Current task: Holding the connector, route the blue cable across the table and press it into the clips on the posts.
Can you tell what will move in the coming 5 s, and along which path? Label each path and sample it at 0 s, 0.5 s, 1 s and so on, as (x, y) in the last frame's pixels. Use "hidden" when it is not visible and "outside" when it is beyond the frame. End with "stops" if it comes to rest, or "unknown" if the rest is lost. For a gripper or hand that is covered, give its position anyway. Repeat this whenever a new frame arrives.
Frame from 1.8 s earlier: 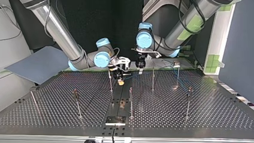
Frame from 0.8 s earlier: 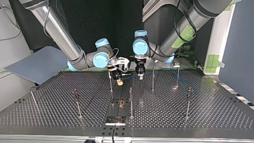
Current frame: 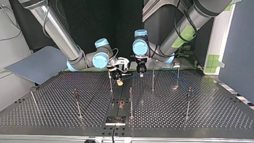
blue cable: (164, 74) (162, 75) (160, 75) (158, 75) (156, 75) (154, 75) (154, 77) (153, 80) (153, 82) (152, 84) (151, 86)
robot's left gripper: (141, 76) (142, 79) (142, 82) (143, 84) (140, 82) (140, 81) (139, 86) (142, 94) (145, 99) (146, 104) (149, 111)
robot's right gripper: (121, 81) (118, 83) (112, 79) (108, 72) (101, 78) (95, 81) (99, 80) (101, 82) (100, 86) (100, 88) (99, 93)

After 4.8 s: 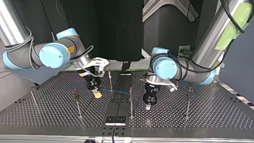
blue cable: (152, 86) (151, 87) (151, 87) (151, 86) (150, 84) (150, 82) stops
robot's left gripper: (147, 109) (150, 111) (150, 110) (152, 103) (149, 93) (148, 84) (145, 79) (138, 77) (120, 79) (109, 84) (113, 84)
robot's right gripper: (99, 92) (96, 95) (96, 95) (95, 96) (92, 97) (91, 98) stops

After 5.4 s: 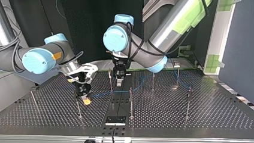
blue cable: (149, 81) (149, 81) (149, 81) (149, 82) (149, 82) (149, 82) (148, 79) (148, 78) (147, 76) stops
robot's left gripper: (118, 82) (116, 86) (114, 92) (114, 95) (114, 98) (116, 96) (116, 88) (116, 81) (116, 70) (119, 62) (120, 63)
robot's right gripper: (89, 98) (89, 98) (89, 98) (89, 98) (90, 98) (90, 97) (93, 88) (96, 78) (97, 74) (97, 68) (97, 63)

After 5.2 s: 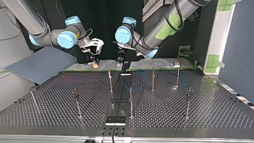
blue cable: (147, 74) (146, 75) (145, 76) (145, 76) (144, 77) (144, 79) (143, 78) (142, 77) stops
robot's left gripper: (118, 66) (116, 66) (115, 72) (117, 74) (119, 80) (122, 86) (122, 80) (120, 73) (111, 66) (99, 61) (97, 65)
robot's right gripper: (96, 64) (92, 65) (90, 67) (90, 69) (89, 72) (86, 77) (85, 77) (82, 77) stops

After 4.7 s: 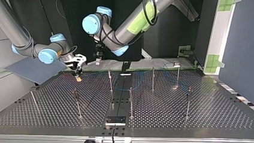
blue cable: (141, 77) (141, 77) (141, 77) (141, 77) (141, 77) (141, 77) (141, 77) (141, 76) (140, 76) (138, 77) (135, 77)
robot's left gripper: (97, 62) (97, 66) (98, 68) (97, 69) (96, 73) (96, 74) (96, 74) (100, 73) (100, 73) (97, 75) (92, 76)
robot's right gripper: (81, 77) (80, 77) (80, 77) (80, 77) (81, 77) (81, 77) (81, 77) (82, 77) (79, 79) (73, 82) (69, 83)

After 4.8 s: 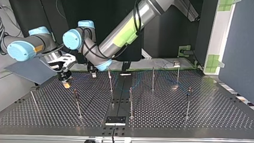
blue cable: (136, 77) (134, 77) (132, 78) (130, 80) (129, 81) stops
robot's left gripper: (94, 76) (90, 76) (87, 79) (85, 88) (86, 94) (92, 102) (91, 101) (92, 93) (91, 89) (81, 87) (81, 88)
robot's right gripper: (70, 83) (67, 84) (61, 87) (58, 90) (56, 91) (58, 91) (55, 93) stops

